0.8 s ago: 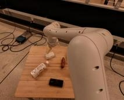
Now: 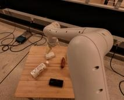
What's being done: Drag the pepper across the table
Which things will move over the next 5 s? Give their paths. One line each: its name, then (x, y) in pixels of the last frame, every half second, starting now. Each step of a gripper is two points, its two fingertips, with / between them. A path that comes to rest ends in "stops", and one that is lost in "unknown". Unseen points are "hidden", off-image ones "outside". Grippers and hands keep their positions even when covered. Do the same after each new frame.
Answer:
robot's right gripper: (48, 54)/(58, 48) (48, 54)/(58, 48) (48, 54)/(58, 48) (48, 54)/(58, 48) (50, 57)/(60, 51) (52, 63)/(63, 58) (54, 65)/(65, 61) (55, 67)/(66, 64) (56, 67)/(67, 65) (59, 67)/(64, 66) (60, 67)/(61, 67)

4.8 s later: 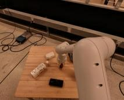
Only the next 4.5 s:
red pepper: (62, 63) (61, 66) (60, 68) (61, 70) (63, 72) (65, 76) (67, 80) (69, 83) (69, 84) (70, 84)
robot's right gripper: (60, 67)/(62, 67) (59, 69)/(60, 69) (60, 73)/(60, 72) (61, 74)/(62, 73) (62, 76)/(63, 76) (64, 80)/(65, 80) (67, 85)/(68, 84) (68, 88)/(70, 88) (65, 89)/(74, 87) (63, 89)/(76, 87)

